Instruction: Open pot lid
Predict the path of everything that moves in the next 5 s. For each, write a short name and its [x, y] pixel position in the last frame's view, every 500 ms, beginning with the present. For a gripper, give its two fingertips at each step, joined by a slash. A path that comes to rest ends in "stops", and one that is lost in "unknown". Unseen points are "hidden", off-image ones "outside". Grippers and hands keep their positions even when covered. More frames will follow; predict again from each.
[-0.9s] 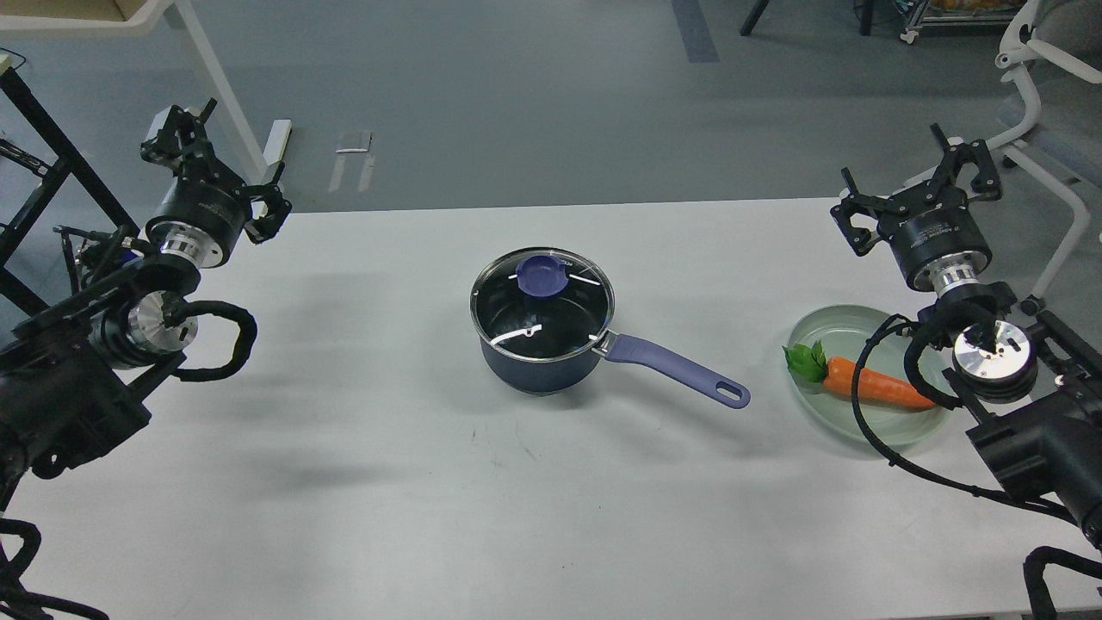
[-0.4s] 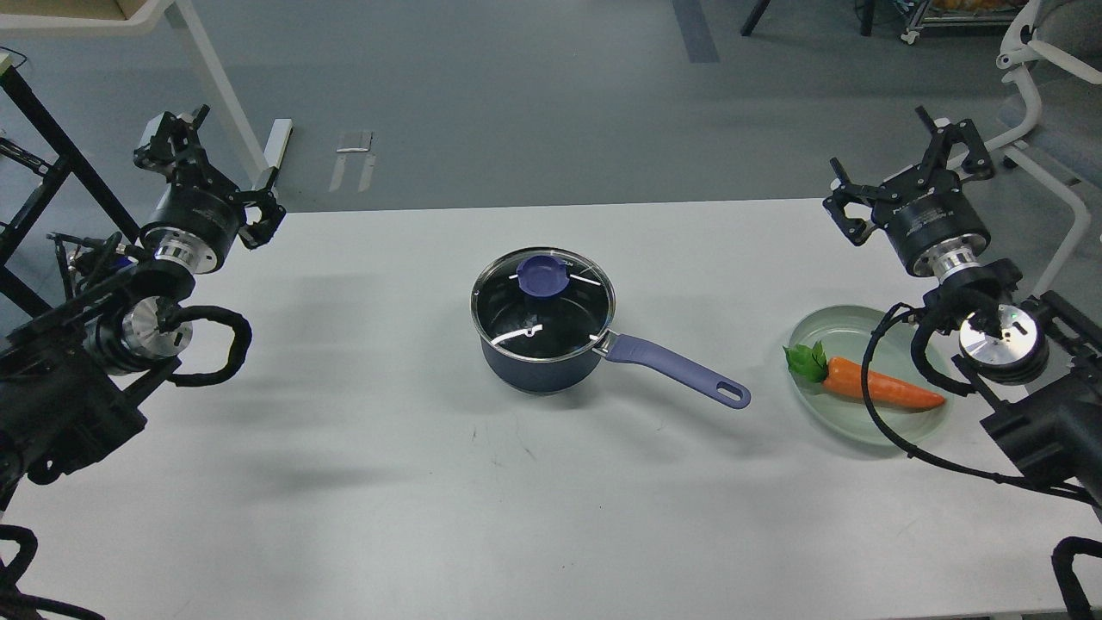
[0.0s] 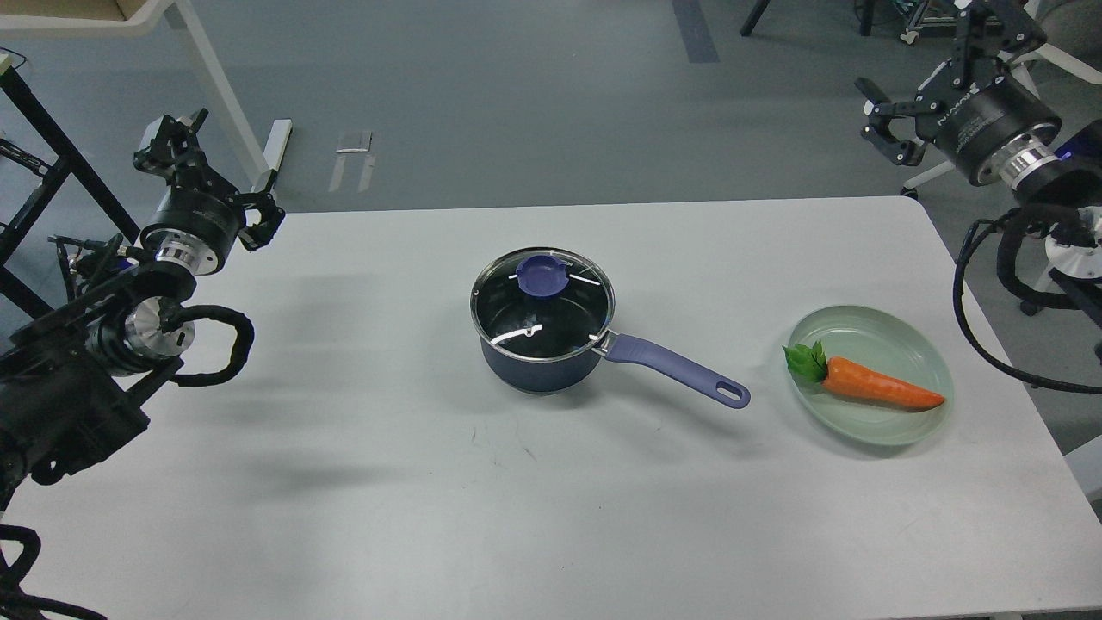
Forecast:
glass lid with purple knob: [542, 301] [541, 301] [544, 301] [544, 301] [543, 301] [544, 295] [545, 297] [545, 298] [544, 299] [545, 300] [503, 283]
robot's left gripper: [198, 115]/[262, 169] [205, 114]/[268, 170] [201, 102]/[264, 161] [192, 92]/[256, 151] [216, 84]/[277, 147] [327, 40]/[355, 115] [598, 158]/[546, 151] [612, 275]/[567, 228] [584, 292]/[541, 246] [579, 294]/[543, 255] [572, 281]/[552, 260]
robot's right gripper: outside/[860, 72] [733, 51]/[766, 109] [627, 300]/[678, 270] [640, 385]/[668, 350] [653, 377]/[667, 358] stops

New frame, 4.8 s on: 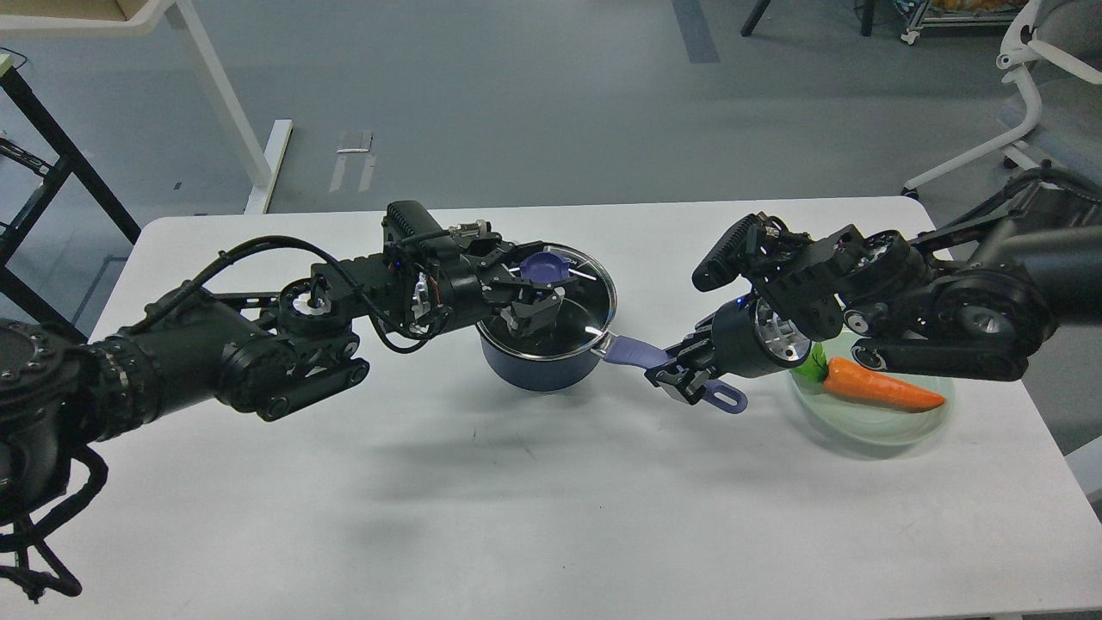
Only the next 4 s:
glass lid with purple knob: [546, 298] [427, 256] [351, 265] [304, 309] [257, 353] [250, 360] stops
robot's left gripper: [572, 281]/[552, 260] [500, 234]/[478, 215] [285, 279]/[259, 266] [260, 329]/[231, 316] [265, 337]/[214, 315] [185, 181]/[134, 207] [222, 92]/[222, 153] [222, 83]/[272, 145] [217, 64]/[279, 123]
robot's right gripper: [652, 372]/[660, 362] [654, 369]/[663, 358] [653, 373]/[662, 362] [653, 377]/[662, 366] [646, 385]/[671, 353] [627, 308]/[673, 267] [688, 100]/[725, 129] [798, 7]/[752, 84] [864, 82]/[788, 129]

